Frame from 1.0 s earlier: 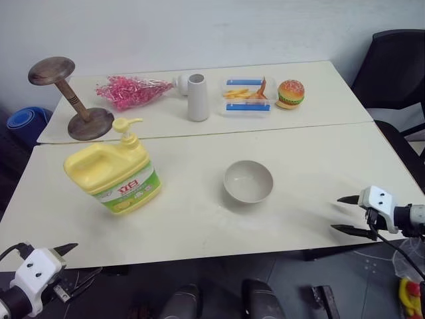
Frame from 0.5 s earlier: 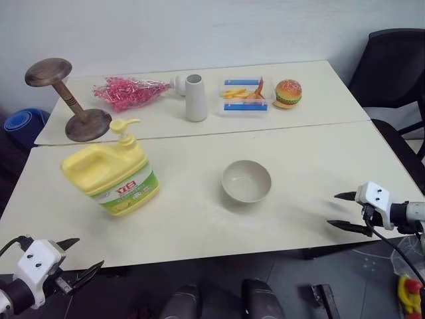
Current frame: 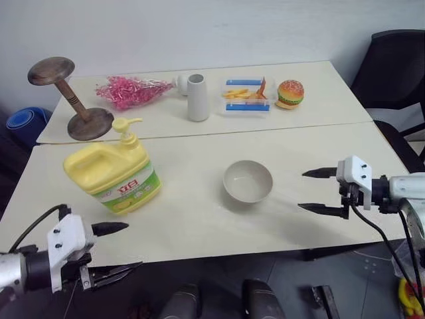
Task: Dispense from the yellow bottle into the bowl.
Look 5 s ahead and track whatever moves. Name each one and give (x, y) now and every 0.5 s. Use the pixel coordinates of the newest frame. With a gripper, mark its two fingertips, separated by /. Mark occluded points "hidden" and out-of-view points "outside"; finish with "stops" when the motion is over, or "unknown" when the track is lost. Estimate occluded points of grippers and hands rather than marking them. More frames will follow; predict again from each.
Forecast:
grey bowl: (247, 181) (247, 181) (247, 181) (247, 181) (238, 183) (198, 137) (157, 124) (137, 122) (125, 118) (121, 118) (117, 122)
yellow bottle pump head: (124, 125) (125, 124) (119, 125) (118, 125) (118, 125) (102, 129) (94, 132) (85, 135) (80, 136) (74, 138) (74, 138)
left gripper: (129, 225)/(143, 263) (136, 224)/(147, 265) (159, 206)/(158, 253) (165, 199)/(161, 246) (166, 189)/(164, 235) (70, 85)/(84, 112) (75, 114)/(76, 118) (86, 124)/(86, 128) (85, 123)/(86, 126) (76, 119)/(76, 122) (72, 123)/(72, 127)
right gripper: (301, 175)/(297, 205) (278, 173)/(275, 206) (240, 188)/(243, 217) (239, 197)/(241, 212) (236, 200)/(234, 207) (202, 156)/(200, 165) (164, 141)/(164, 154) (147, 141)/(147, 154) (134, 138)/(135, 150) (131, 139)/(132, 151) (128, 143)/(130, 155)

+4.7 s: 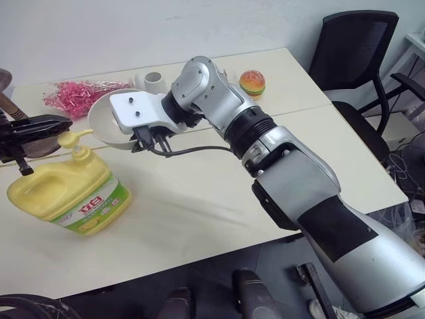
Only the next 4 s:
grey bowl: (120, 119) (115, 124) (113, 128) (115, 132) (123, 136) (136, 137) (192, 152) (250, 172) (258, 173)
yellow bottle pump head: (72, 139) (75, 138) (78, 140) (78, 145) (76, 148) (74, 146) (76, 142) (87, 138) (104, 132)
left gripper: (72, 120)/(72, 124) (72, 125)/(72, 129) (72, 130)/(73, 134) (72, 136)/(74, 140) (66, 134)/(69, 144) (50, 118)/(58, 142) (72, 142)/(83, 183) (114, 190)/(124, 233) (112, 189)/(122, 231)
right gripper: (129, 140)/(131, 152) (127, 145)/(129, 157) (126, 148)/(129, 161) (128, 151)/(130, 164) (134, 154)/(136, 167) (148, 154)/(149, 167) (196, 169)/(196, 178) (250, 180)/(250, 195) (262, 167)/(265, 197)

